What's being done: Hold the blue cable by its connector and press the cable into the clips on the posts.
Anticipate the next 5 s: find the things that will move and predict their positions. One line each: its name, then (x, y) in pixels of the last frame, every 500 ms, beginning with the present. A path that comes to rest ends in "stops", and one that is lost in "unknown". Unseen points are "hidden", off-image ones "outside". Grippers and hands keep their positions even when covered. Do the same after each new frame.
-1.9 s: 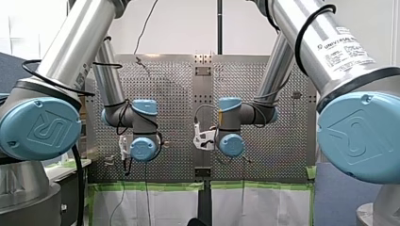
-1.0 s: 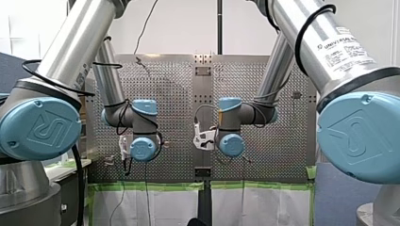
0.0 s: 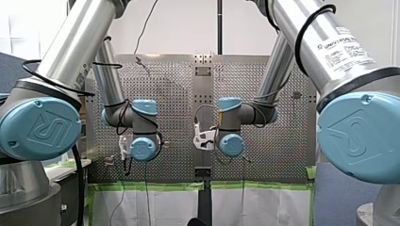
blue cable: (146, 182) (146, 182) (146, 182) (146, 183) (145, 183) (144, 185) (143, 187) (141, 190) (139, 184) (138, 176) (137, 168)
robot's left gripper: (157, 138) (157, 138) (157, 138) (157, 138) (157, 138) (155, 148) (155, 148) (155, 148) (153, 147) (150, 135) (146, 125)
robot's right gripper: (213, 134) (213, 134) (213, 134) (213, 134) (213, 134) (213, 134) (210, 136) (204, 159) (203, 156) (192, 128) (189, 106)

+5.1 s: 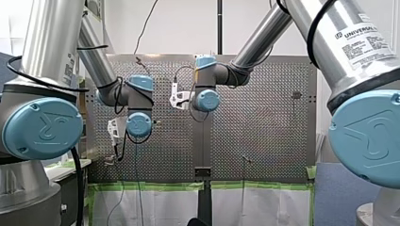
blue cable: (137, 166) (136, 160) (135, 154) (135, 147) (135, 143) (134, 140) stops
robot's left gripper: (145, 123) (144, 107) (141, 88) (140, 74) (135, 74) (131, 66) (124, 56) (124, 57) (123, 60) (122, 60) (124, 65)
robot's right gripper: (188, 102) (186, 100) (187, 99) (183, 88) (181, 73) (180, 67) (178, 67) (178, 60) (181, 60) stops

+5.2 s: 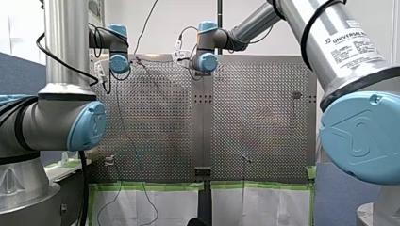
blue cable: (133, 139) (134, 139) (135, 140) (135, 139) (137, 139) (138, 140) (139, 140) (140, 140) (141, 139) stops
robot's left gripper: (124, 65) (126, 64) (127, 66) (126, 63) (128, 66) (127, 67) (124, 71) (128, 74) (129, 69) (129, 64) (129, 60)
robot's right gripper: (184, 62) (187, 65) (191, 67) (193, 69) (194, 66) (193, 68) stops

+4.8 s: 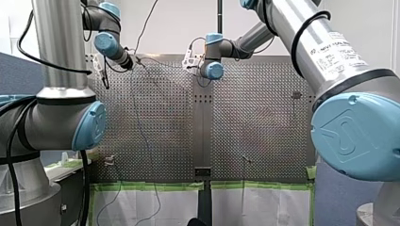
robot's left gripper: (129, 64) (131, 59) (132, 58) (133, 58) (133, 58) (141, 55) (150, 53) (153, 60) (155, 61) (156, 58) (156, 64)

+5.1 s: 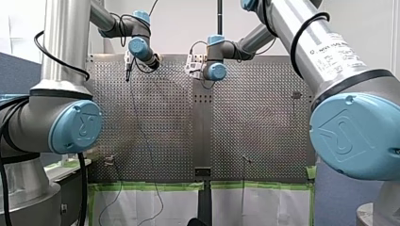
robot's left gripper: (156, 64) (156, 63) (158, 62) (159, 64) (161, 73) (170, 93) (172, 107) (176, 119) (180, 129) (183, 142) (190, 151)
robot's right gripper: (196, 74) (196, 74) (196, 74) (196, 75) (199, 87) (202, 100) (205, 109) (208, 132) (217, 148) (224, 160) (231, 166)

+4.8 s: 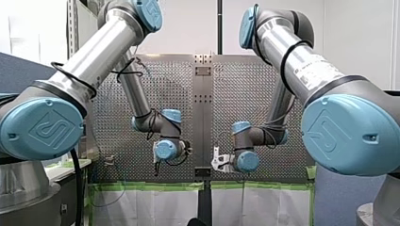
blue cable: (143, 133) (146, 134) (151, 134) (154, 135) (160, 134) (166, 131) (170, 129) (172, 127) (174, 128) stops
robot's left gripper: (187, 148) (196, 154) (209, 164) (220, 174) (225, 181) (233, 172) (237, 167) (239, 154) (238, 158) (239, 159) (239, 162)
robot's right gripper: (228, 166) (235, 172) (247, 173) (251, 171) (262, 172) (268, 167) (272, 165) (278, 164) (283, 163) stops

